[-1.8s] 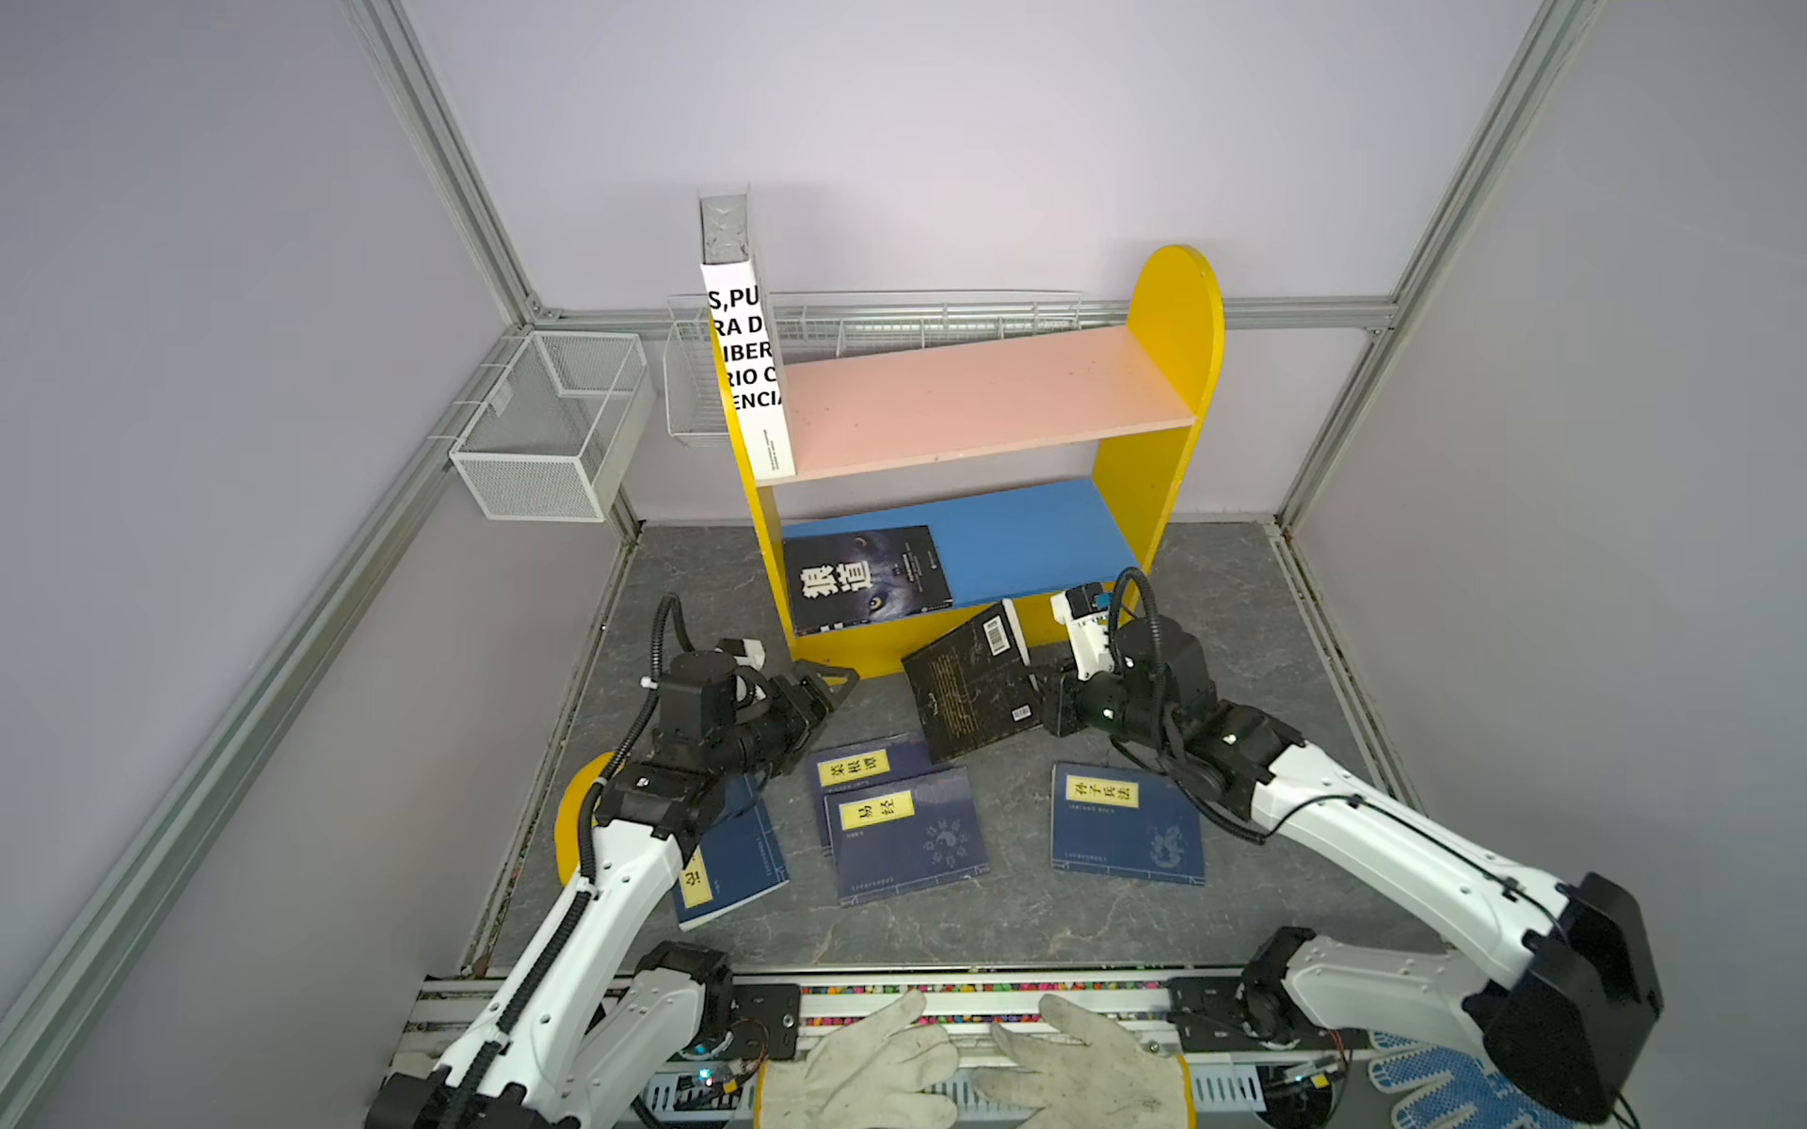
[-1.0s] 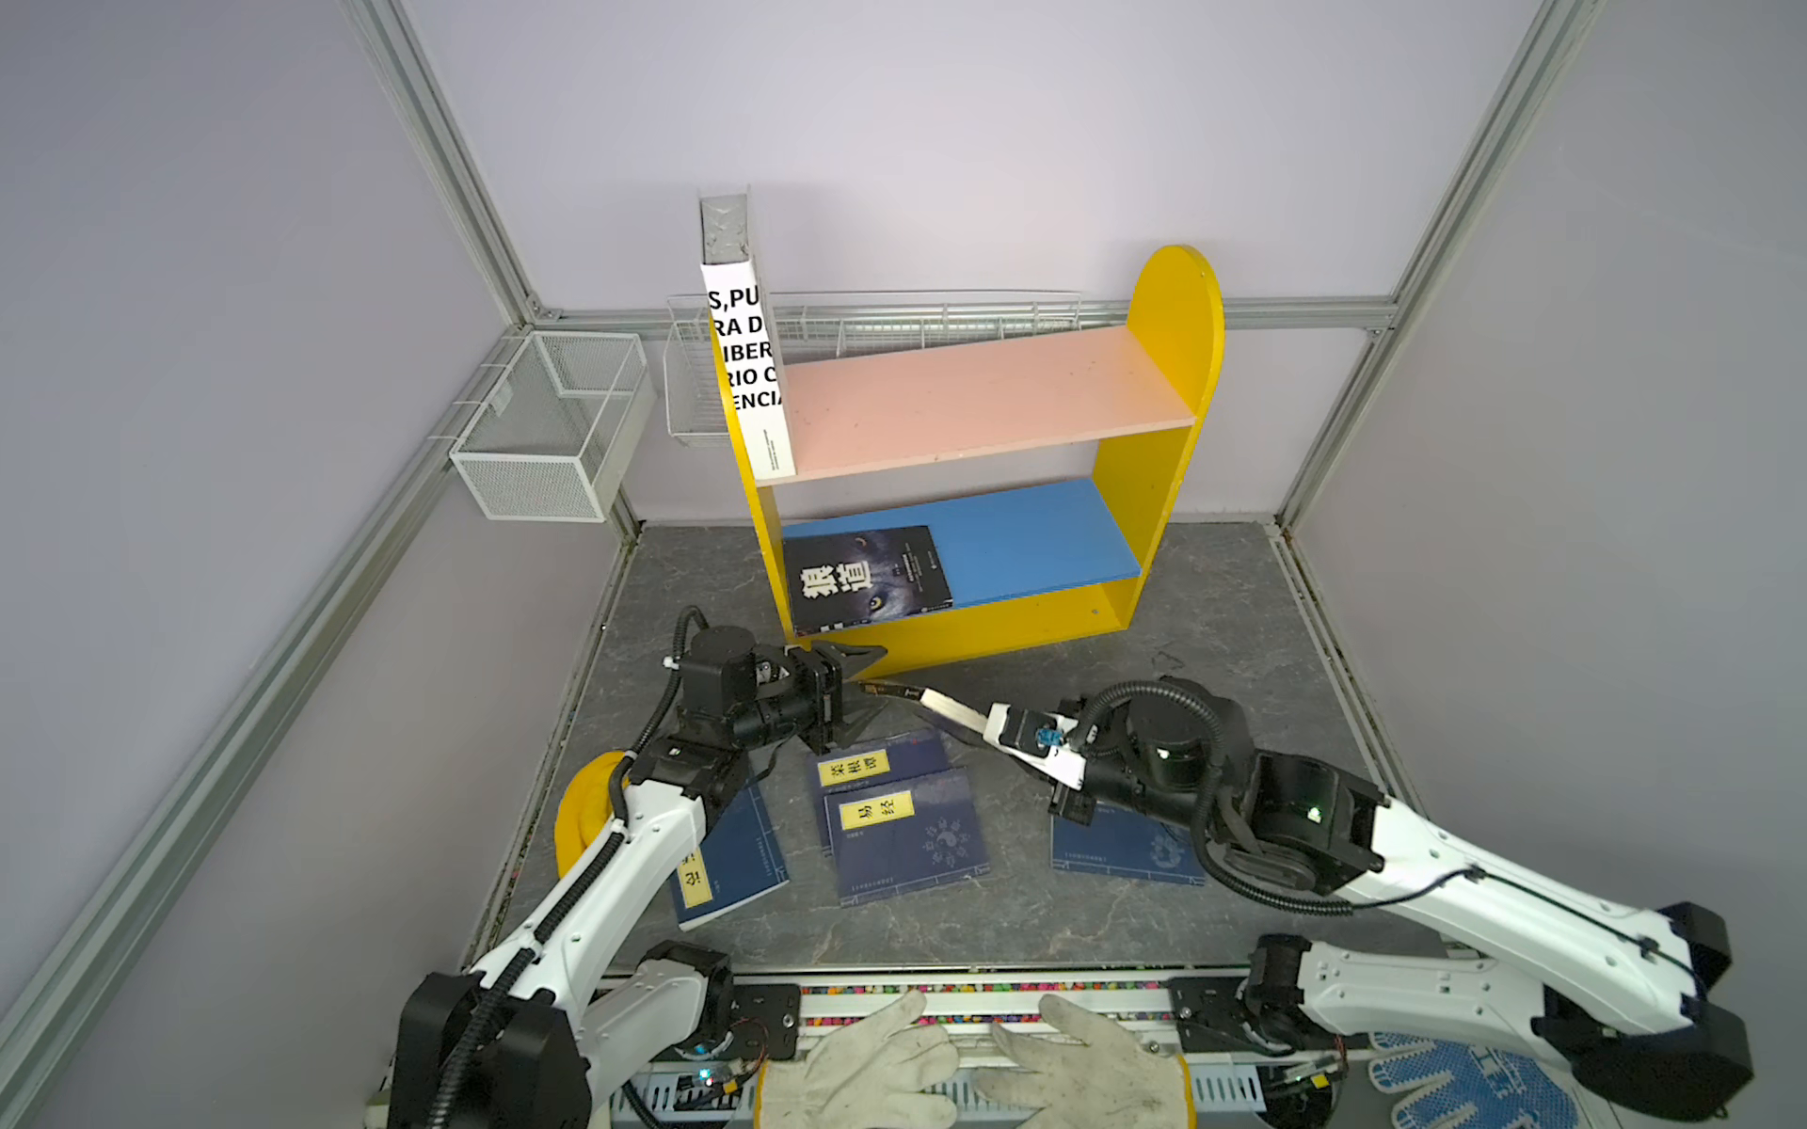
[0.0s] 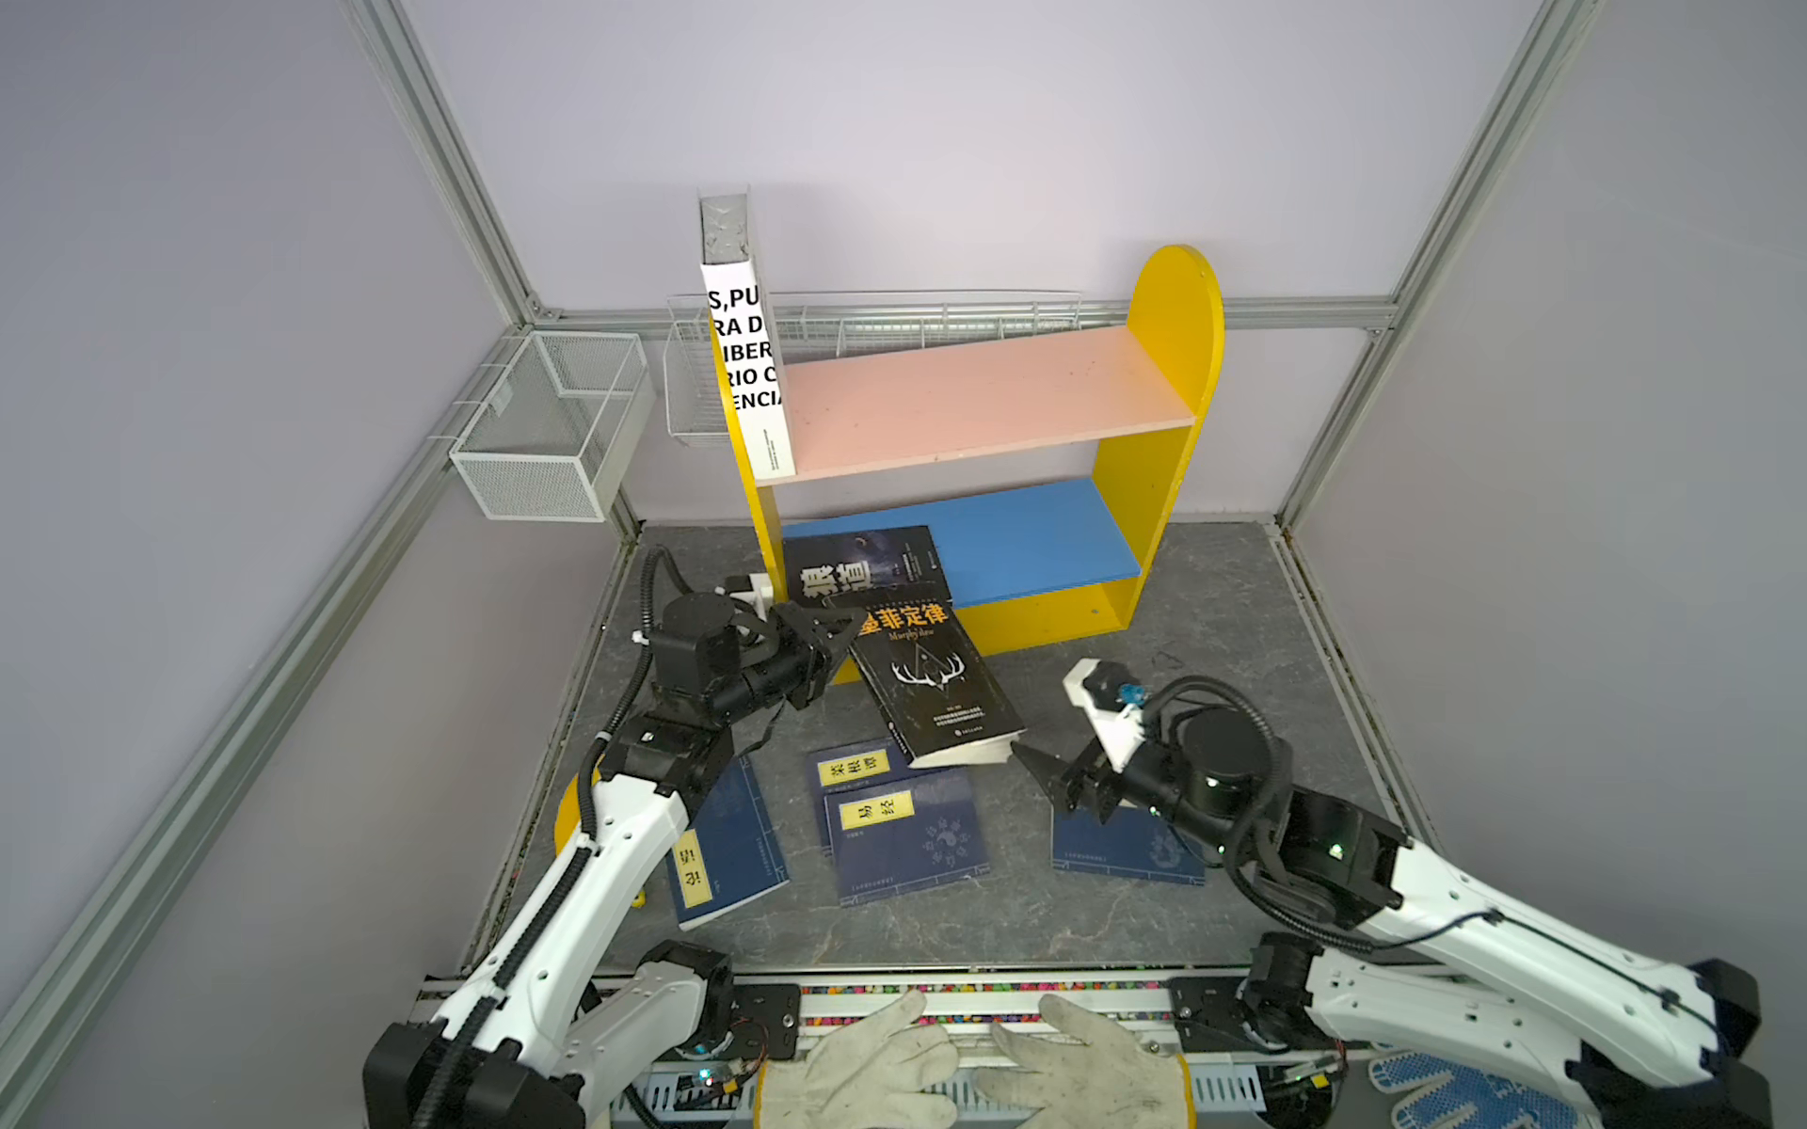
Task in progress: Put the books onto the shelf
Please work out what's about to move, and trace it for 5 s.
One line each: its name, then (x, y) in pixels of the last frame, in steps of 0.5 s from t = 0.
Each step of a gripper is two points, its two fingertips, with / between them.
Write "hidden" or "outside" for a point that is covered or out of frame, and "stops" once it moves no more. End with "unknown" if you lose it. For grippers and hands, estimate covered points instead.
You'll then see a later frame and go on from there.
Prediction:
black book with antler cover: (935, 680) (901, 638) (901, 618) (915, 621) (940, 641) (936, 644) (925, 624) (938, 587) (913, 574) (891, 567) (882, 567)
robot's left gripper: (862, 626)/(864, 618) (826, 586)/(829, 580) (837, 571)/(841, 565) (849, 578)/(853, 573) (860, 603)/(864, 598) (853, 617)/(856, 611) (839, 616)/(842, 610) (768, 614)/(811, 572) (761, 651)/(823, 622) (747, 658)/(806, 628) (741, 657)/(802, 627)
robot's right gripper: (1010, 746)/(1061, 688) (975, 733)/(1001, 729) (936, 716)/(939, 723) (941, 685)/(932, 696) (969, 665)/(969, 671) (964, 670)/(967, 676) (965, 659)/(967, 662) (982, 592)/(987, 595) (956, 578)/(960, 580) (933, 556)/(936, 558) (916, 541)/(919, 542)

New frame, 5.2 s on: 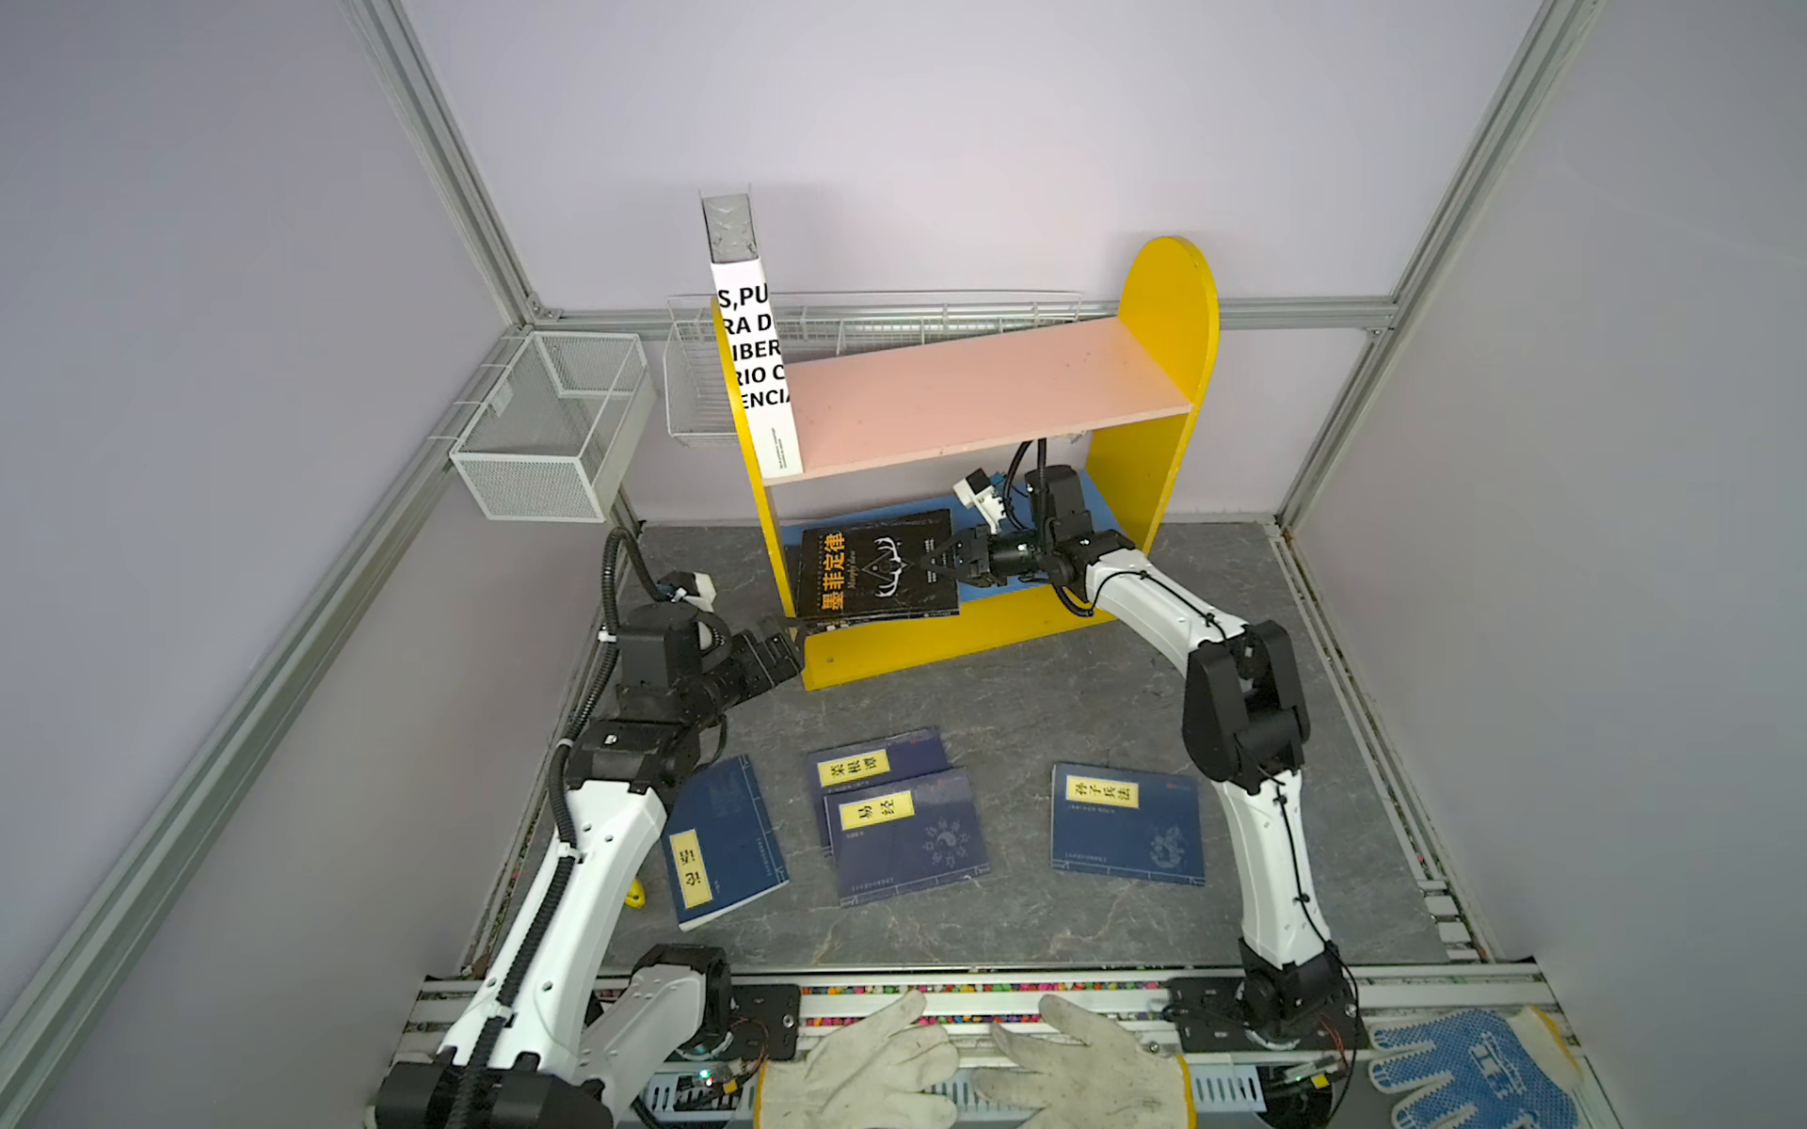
navy book with two-character label: (906, 835) (906, 835) (906, 835) (906, 835) (906, 835) (906, 835) (906, 835) (910, 828) (927, 790) (944, 753) (957, 720)
robot's left gripper: (739, 656)/(801, 626) (743, 655)/(803, 626) (749, 661)/(808, 632) (755, 661)/(813, 631) (747, 665)/(807, 635) (757, 728)/(811, 697) (809, 835)/(867, 812) (826, 865)/(879, 840) (843, 851)/(888, 821) (839, 831)/(888, 800) (869, 775)/(923, 760)
robot's right gripper: (920, 562)/(926, 565) (937, 554)/(952, 559) (933, 539)/(943, 543) (918, 527)/(930, 534) (923, 525)/(946, 535) (975, 548)/(1009, 548) (978, 786)/(1017, 770) (969, 827)/(1009, 812) (955, 829)/(968, 827) (985, 799)/(990, 799) (1009, 720)/(1011, 719)

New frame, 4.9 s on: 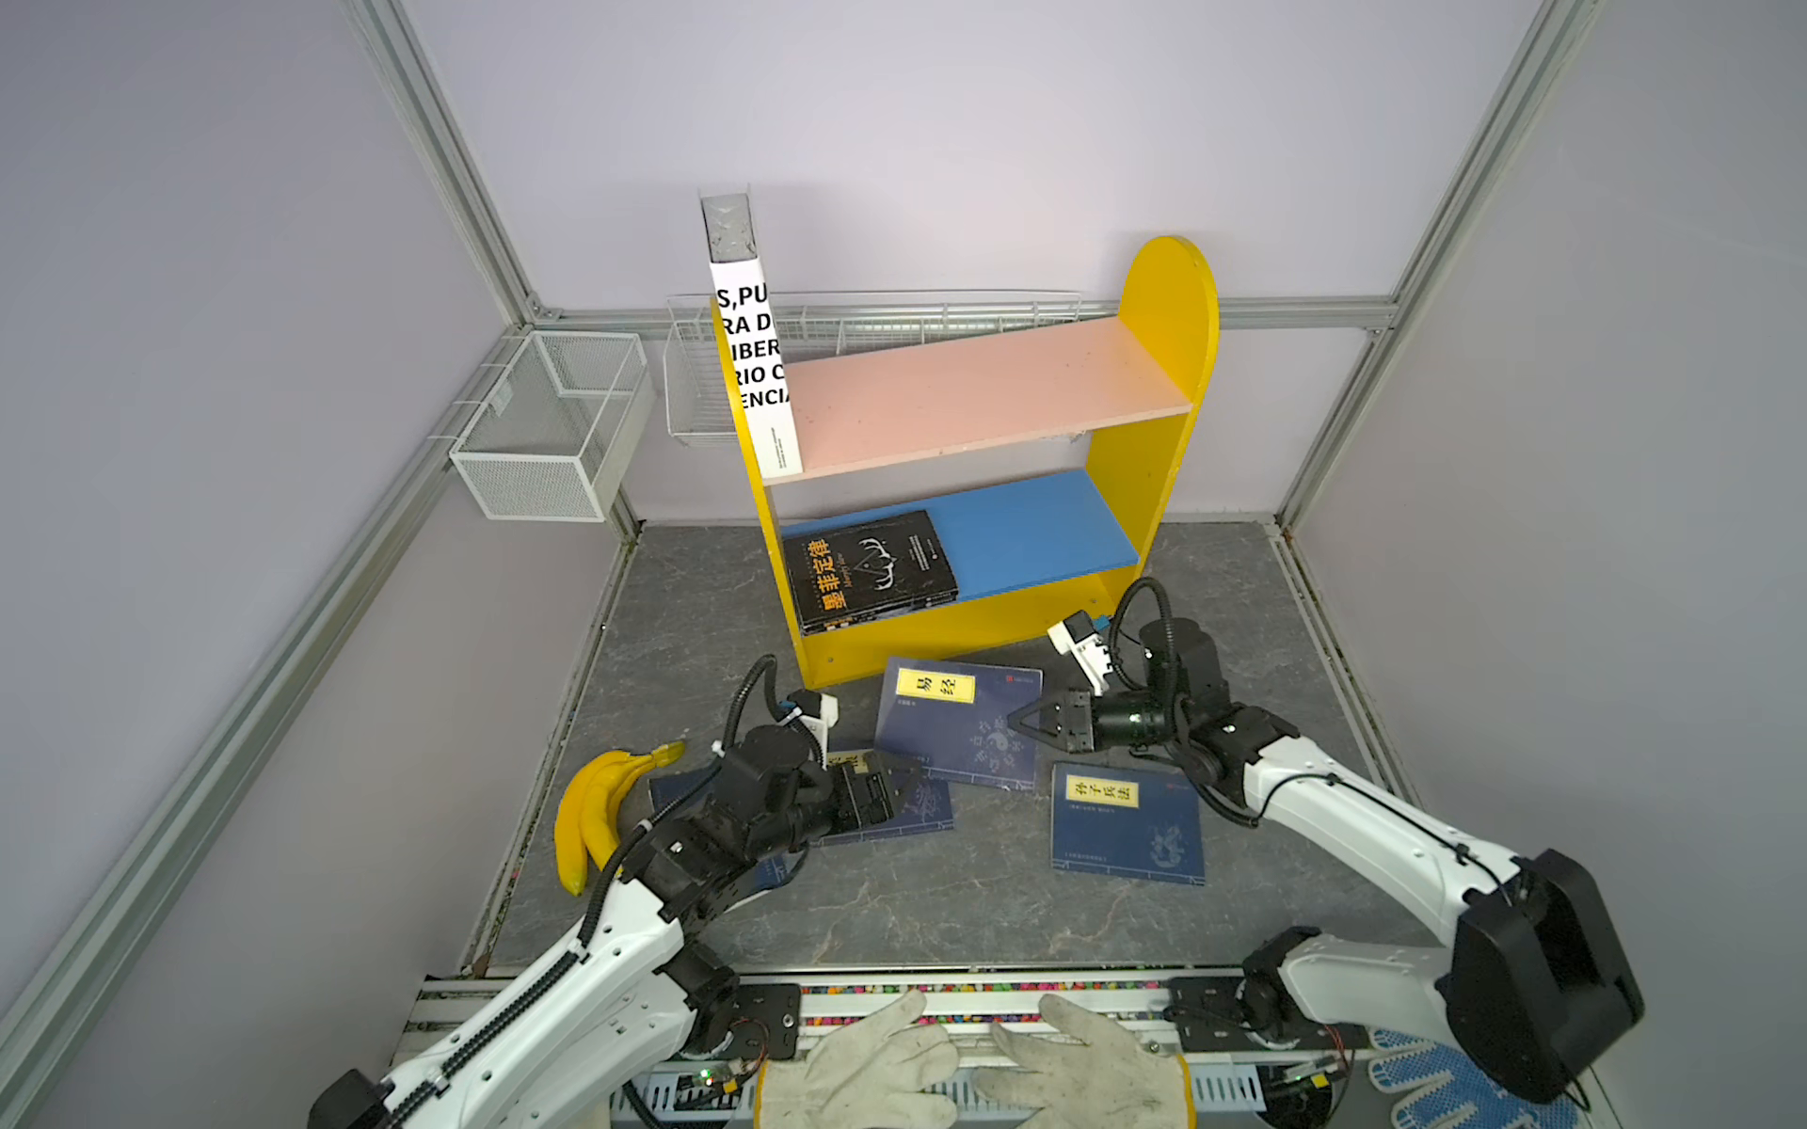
navy book with two-character label: (957, 723) (957, 712) (953, 693) (938, 654) (931, 627) (922, 592) (914, 557) (892, 555) (866, 561) stops
robot's left gripper: (861, 785)/(916, 768) (901, 744)/(931, 738) (920, 722)/(924, 722) (913, 674)/(917, 673) (903, 650)/(907, 649) (909, 641)/(912, 640) (840, 604)/(875, 589) (719, 633)/(787, 609) (722, 652)/(786, 623) (740, 634)/(800, 606) (751, 625)/(806, 596)
robot's right gripper: (1008, 723)/(1011, 723) (1021, 721)/(1022, 720) (1012, 690)/(1013, 689) (1006, 676)/(1003, 680) (996, 660)/(991, 664) (988, 647)/(985, 650) (970, 594)/(969, 595) (944, 552)/(945, 554) (908, 572)/(910, 574) stops

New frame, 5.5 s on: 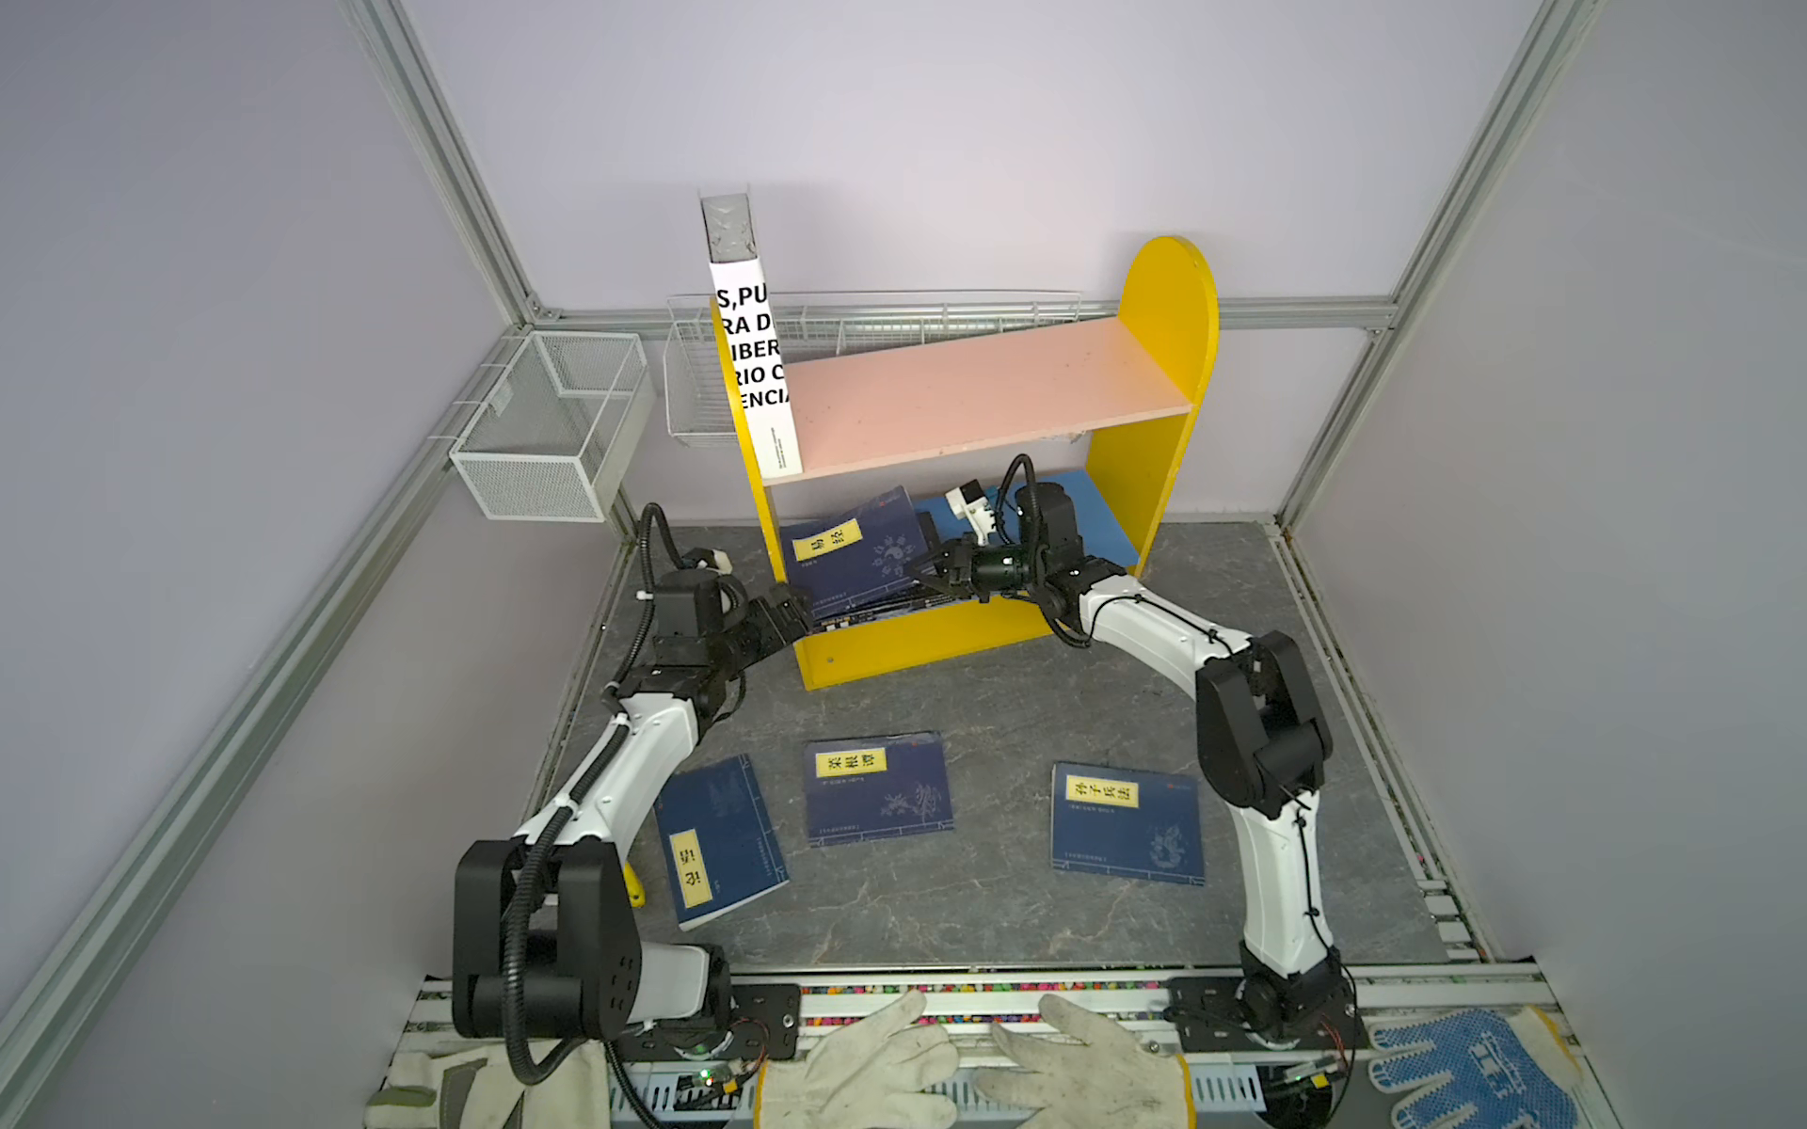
robot's left gripper: (754, 629)/(809, 598) (765, 631)/(816, 599) (762, 631)/(813, 599) (736, 611)/(794, 579) (773, 778)/(824, 742) (785, 818)/(836, 778) (803, 804)/(848, 768) (798, 794)/(848, 758) (796, 799)/(844, 757) (825, 812)/(853, 767) (835, 779)/(849, 749)
robot's right gripper: (904, 570)/(906, 571) (907, 576)/(914, 581) (936, 556)/(951, 562) (967, 574)/(992, 578) (982, 740)/(1021, 741) (932, 784)/(974, 786) (915, 778)/(930, 782) (916, 761)/(918, 761) (927, 731)/(928, 732) (927, 731)/(929, 732) (942, 766)/(943, 767)

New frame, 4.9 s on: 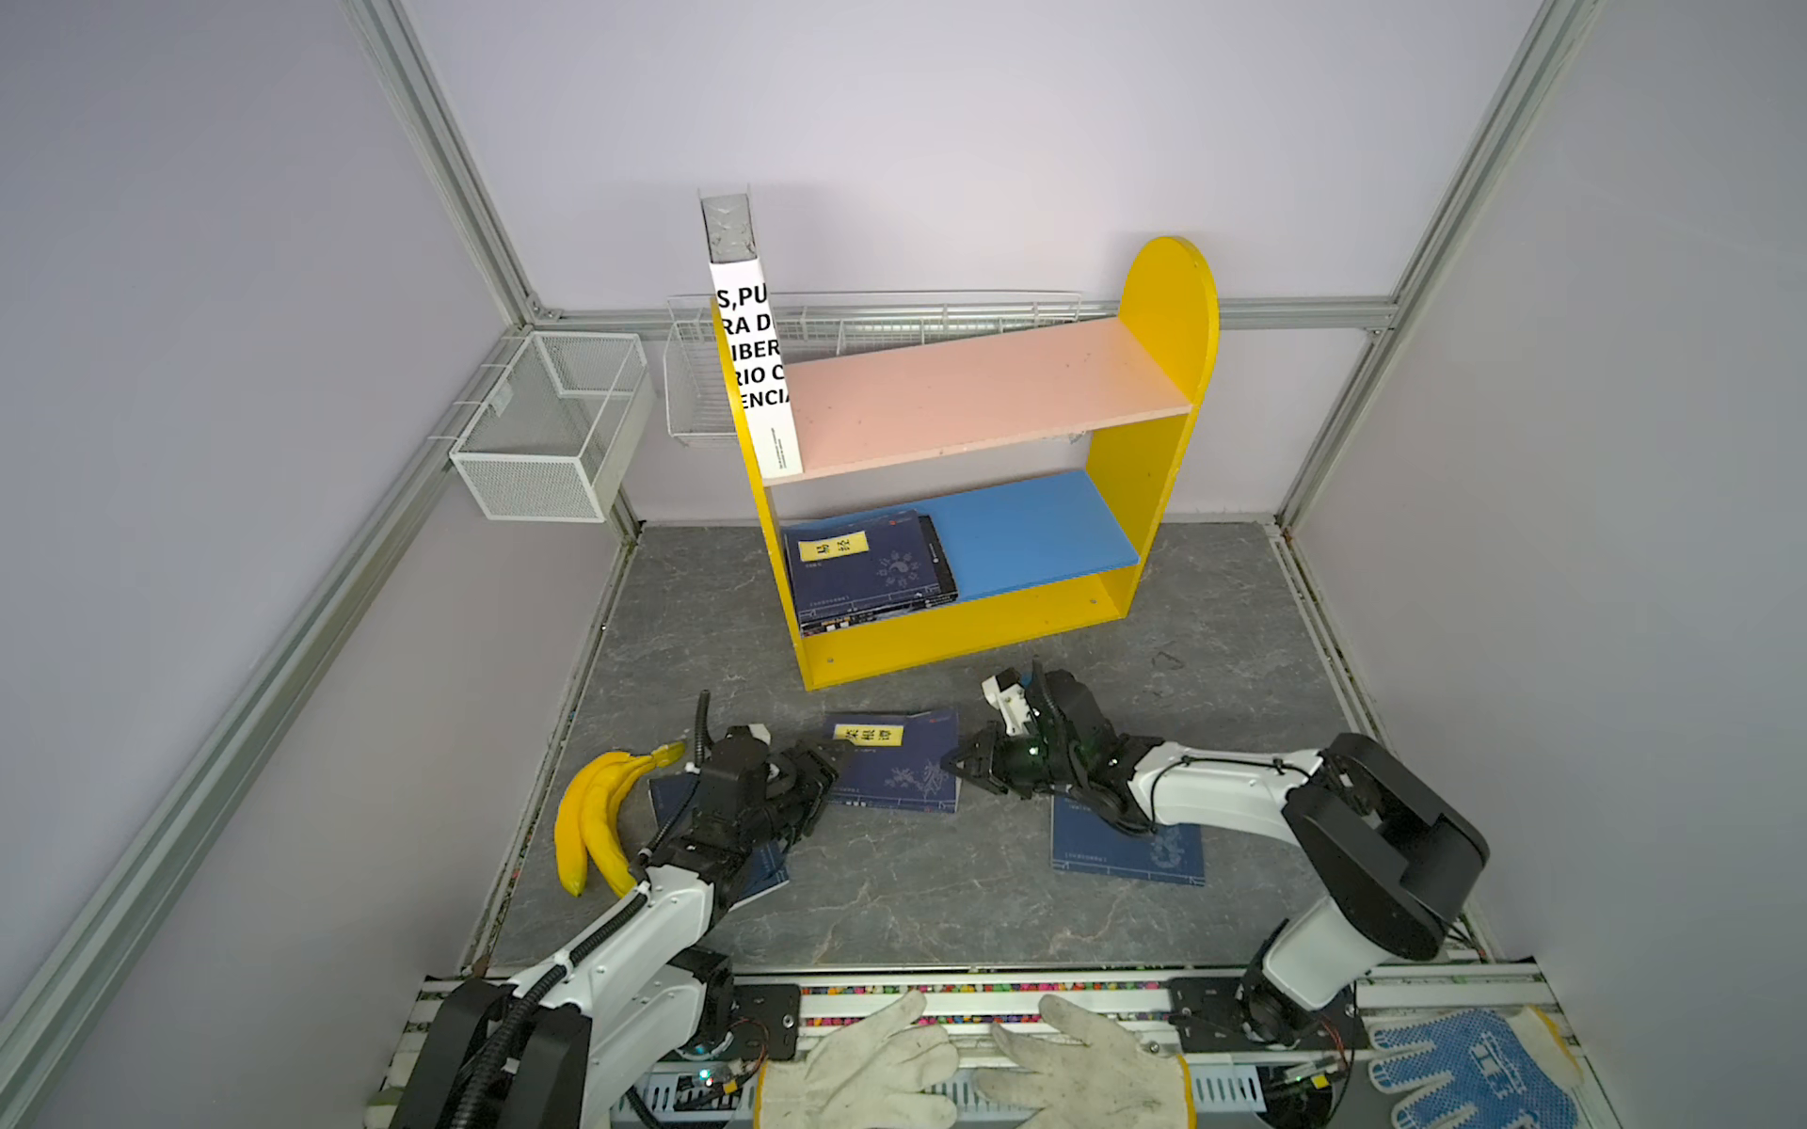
navy book with three-character label: (892, 759) (887, 768) (881, 734) (881, 677) (870, 635) (875, 627) (890, 627) (906, 627) (911, 619) (906, 604) (905, 602)
robot's left gripper: (832, 784)/(850, 747) (839, 764)/(842, 759) (833, 723)/(835, 719) (832, 670)/(835, 666) (824, 636)/(827, 632) (816, 648)/(838, 619) (851, 652)/(867, 627) (863, 642)/(872, 630) (863, 626)/(865, 623) stops
robot's right gripper: (941, 763)/(943, 764) (935, 764)/(948, 772) (955, 712)/(980, 730) (936, 705)/(937, 726) (922, 691)/(919, 699) (930, 668)/(929, 670) (953, 660)/(952, 662) (975, 663)/(975, 665) (986, 661)/(989, 666) (985, 641)/(986, 649) (981, 616)/(981, 623)

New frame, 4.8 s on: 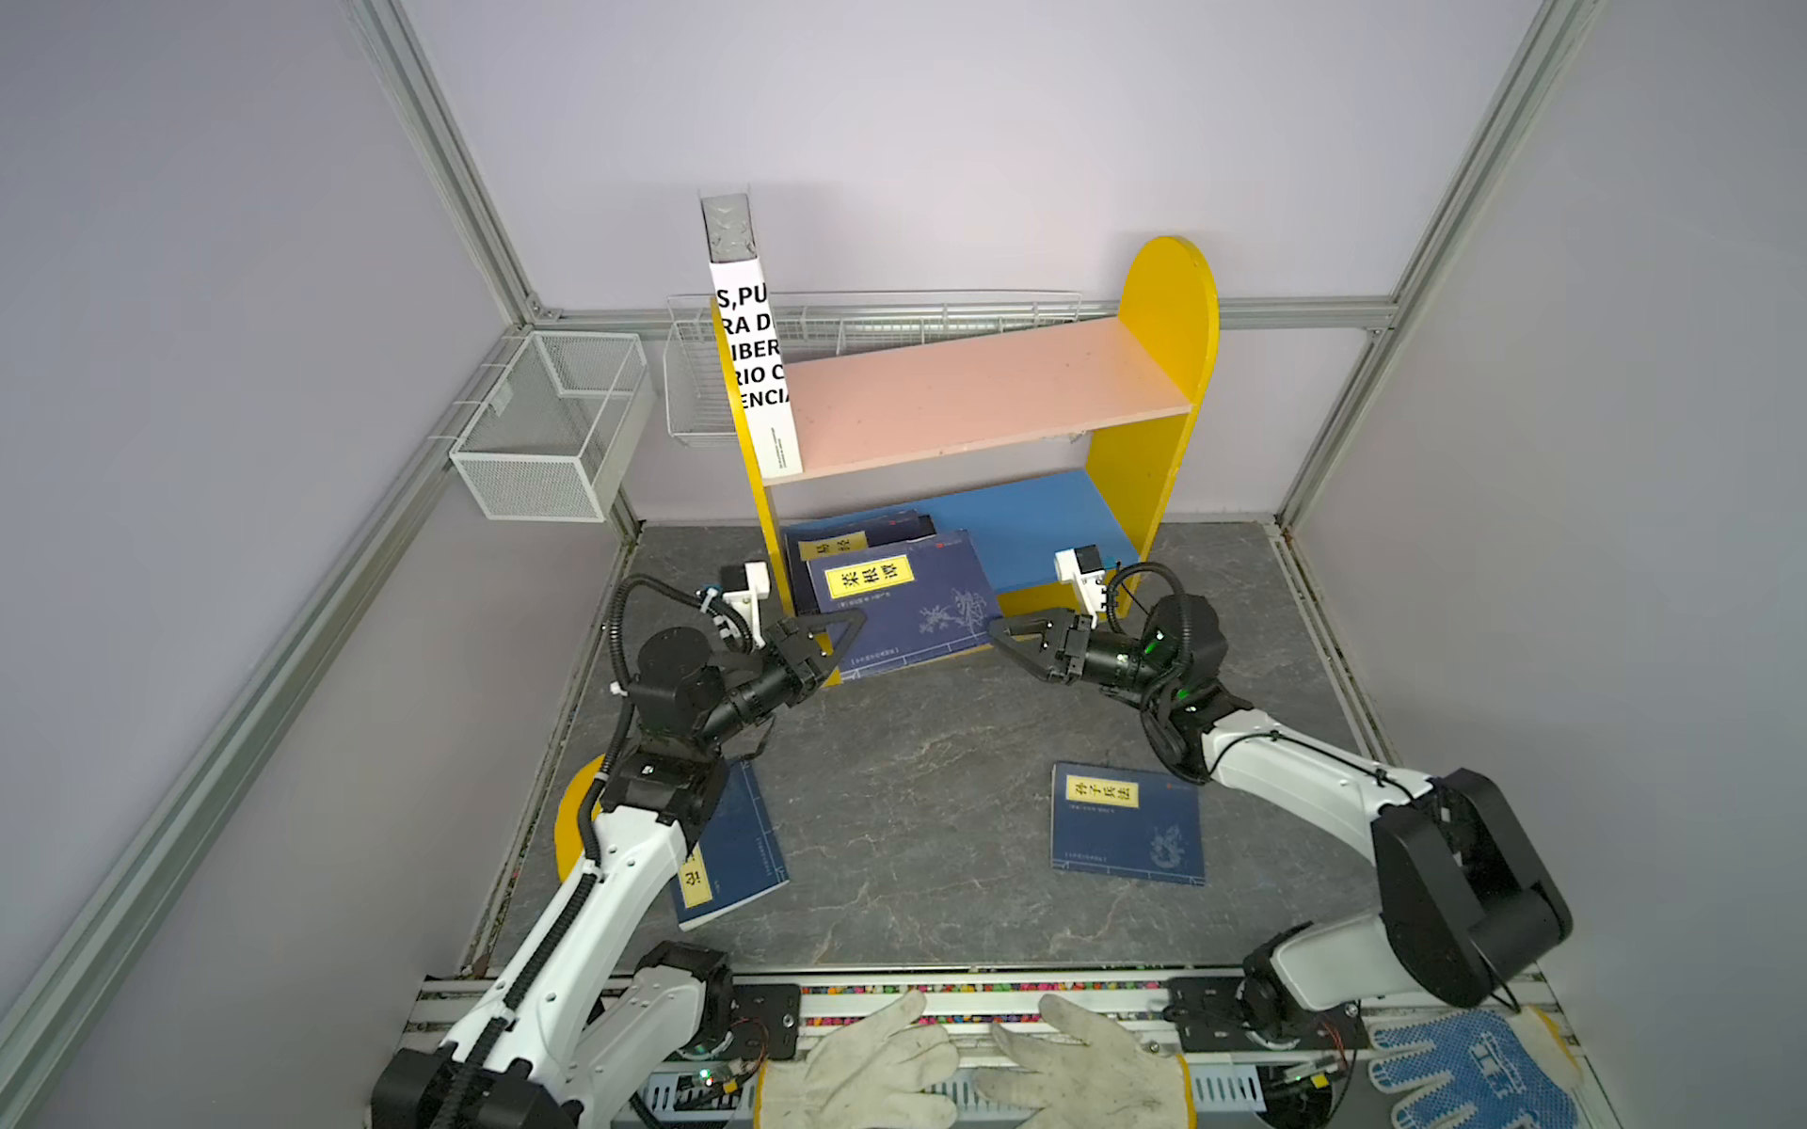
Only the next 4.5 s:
navy book with three-character label: (906, 604) (902, 598) (896, 583) (887, 548) (874, 549) (861, 556) stops
robot's left gripper: (858, 620)/(860, 618) (861, 627)/(863, 624) (815, 602)/(844, 581) (723, 615)/(775, 580) (739, 624)/(789, 592) (743, 624)/(793, 591) (751, 631)/(799, 598) (766, 636)/(818, 606) stops
robot's right gripper: (988, 626)/(988, 635) (973, 617)/(973, 620) (962, 581)/(962, 583) (942, 544)/(944, 546) (924, 543)/(926, 545) (909, 551)/(911, 553) (907, 553)/(909, 555) (906, 557)/(908, 559) (903, 563)/(916, 569) (919, 552)/(943, 556)

